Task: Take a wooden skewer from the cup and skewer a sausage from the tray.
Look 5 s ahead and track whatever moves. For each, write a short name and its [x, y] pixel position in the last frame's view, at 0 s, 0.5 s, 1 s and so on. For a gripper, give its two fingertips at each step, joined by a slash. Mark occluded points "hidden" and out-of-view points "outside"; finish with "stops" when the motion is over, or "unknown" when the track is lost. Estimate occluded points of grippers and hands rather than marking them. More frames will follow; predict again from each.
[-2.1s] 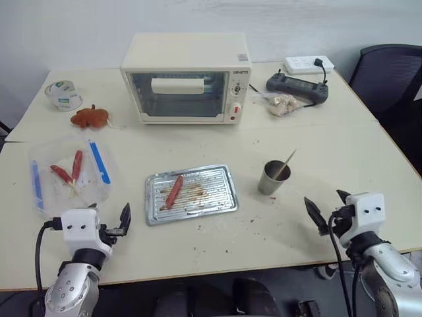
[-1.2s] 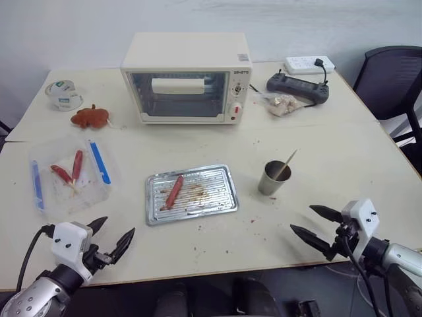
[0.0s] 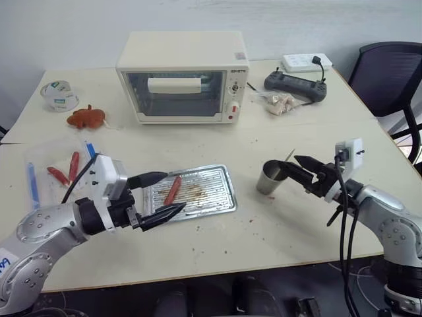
wooden skewer: [280, 168] [283, 165] [291, 147] [273, 126] [243, 110] [234, 104] [235, 101] [210, 99] [162, 107] [137, 127] [111, 147]
red sausage: [173, 192] [173, 192] [173, 192] [174, 192] [174, 192] [174, 192] [174, 192] [172, 193] [167, 194] [165, 194] [162, 195]
metal baking tray: [190, 194] [191, 194] [191, 194] [192, 194] [192, 194] [193, 193] [193, 193] [190, 194] [185, 196] [182, 196] [180, 197]
left gripper: [168, 174]/[187, 203] [170, 173]/[189, 201] [175, 172]/[194, 199] [190, 152]/[208, 175] [209, 128]/[226, 144] [219, 114]/[232, 124] [222, 111]/[230, 116] [201, 112]/[206, 114] [156, 117]/[160, 119] [130, 137]/[135, 139] [103, 156]/[109, 159]
right gripper: [278, 162]/[294, 156] [281, 153]/[290, 149] [297, 126]/[301, 124] [281, 101]/[285, 99] [254, 80]/[258, 78] [244, 74]/[248, 71] [246, 72]/[251, 69] [241, 76]/[247, 73] [222, 101]/[229, 94] [200, 142]/[199, 129] [178, 184]/[169, 165]

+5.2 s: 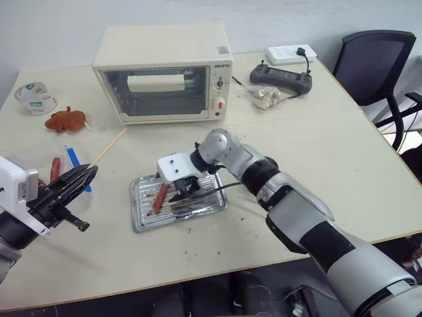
wooden skewer: [101, 155] [102, 152] [103, 149] [106, 151] [117, 147] [151, 160] [172, 168] [171, 169] [171, 169] [182, 167] [192, 166]
red sausage: [162, 195] [162, 195] [163, 194] [164, 195] [173, 190] [207, 168] [227, 156] [230, 155] [232, 154] [227, 159] [223, 162]
left gripper: [93, 164]/[98, 166] [94, 159]/[99, 162] [96, 157]/[101, 159] [100, 157]/[105, 160] [111, 151]/[116, 155] [142, 162]/[146, 167] [163, 169]/[166, 175] [160, 170]/[163, 175] [158, 170]/[162, 176] [171, 167]/[174, 173] [185, 164]/[187, 170]
right gripper: [169, 201]/[158, 179] [170, 200]/[162, 186] [171, 194]/[167, 188] [171, 196]/[168, 190] [180, 190]/[177, 185] [214, 171]/[212, 163] [234, 161]/[234, 151] [236, 160]/[236, 150] [239, 158]/[239, 149] [233, 163]/[233, 154] [229, 166]/[228, 157]

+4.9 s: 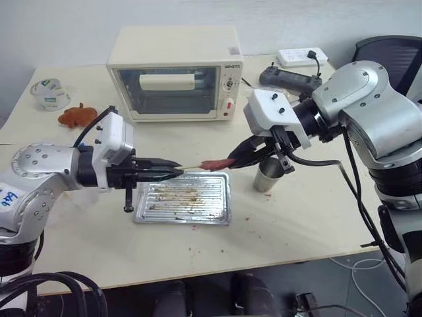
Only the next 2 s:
wooden skewer: [189, 167] [197, 165] [184, 157] [118, 154] [34, 176]
red sausage: [222, 164] [228, 161] [211, 147] [132, 135] [36, 152]
left gripper: [182, 166]/[184, 172] [190, 164]/[193, 170] [178, 158]/[181, 164] [112, 159]/[117, 161] [32, 180]/[38, 179]
right gripper: [228, 168]/[228, 158] [221, 178]/[214, 156] [218, 170]/[209, 137] [222, 143]/[220, 107] [224, 136]/[226, 103]

